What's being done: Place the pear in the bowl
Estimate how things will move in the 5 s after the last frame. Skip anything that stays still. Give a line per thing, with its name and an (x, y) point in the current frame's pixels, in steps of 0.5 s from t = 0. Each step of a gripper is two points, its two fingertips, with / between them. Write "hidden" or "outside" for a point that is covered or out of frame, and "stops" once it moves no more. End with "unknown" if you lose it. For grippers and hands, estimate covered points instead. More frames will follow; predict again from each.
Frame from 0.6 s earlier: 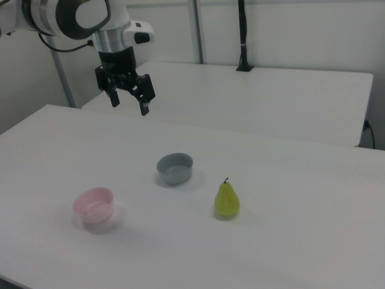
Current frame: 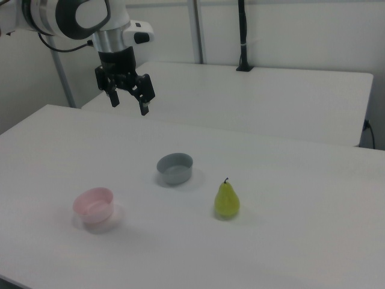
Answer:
green pear: (227, 201) (227, 201) (227, 201) (227, 201) (227, 201) (227, 201) (226, 201) (223, 194) (215, 179) (181, 151) (143, 127)
gripper: (145, 113)/(118, 106) (145, 113)/(118, 106) (158, 114)/(126, 113) (180, 127)/(147, 129) (219, 147)/(185, 150) (237, 177)/(205, 179) (241, 193)/(211, 194) (236, 197)/(217, 198) (228, 181)/(208, 181) (186, 142)/(165, 140) (156, 123)/(136, 120)

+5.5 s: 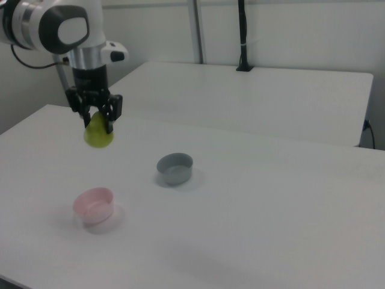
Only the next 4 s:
green pear: (99, 131) (97, 155) (96, 179) (95, 197) (95, 199) stops
gripper: (111, 130)/(92, 126) (103, 163)/(85, 159) (99, 187)/(81, 185) (105, 196)/(87, 193) (109, 195)/(82, 192) (113, 179)/(85, 175) (131, 137)/(102, 132) (153, 117)/(125, 109) (157, 112)/(128, 106)

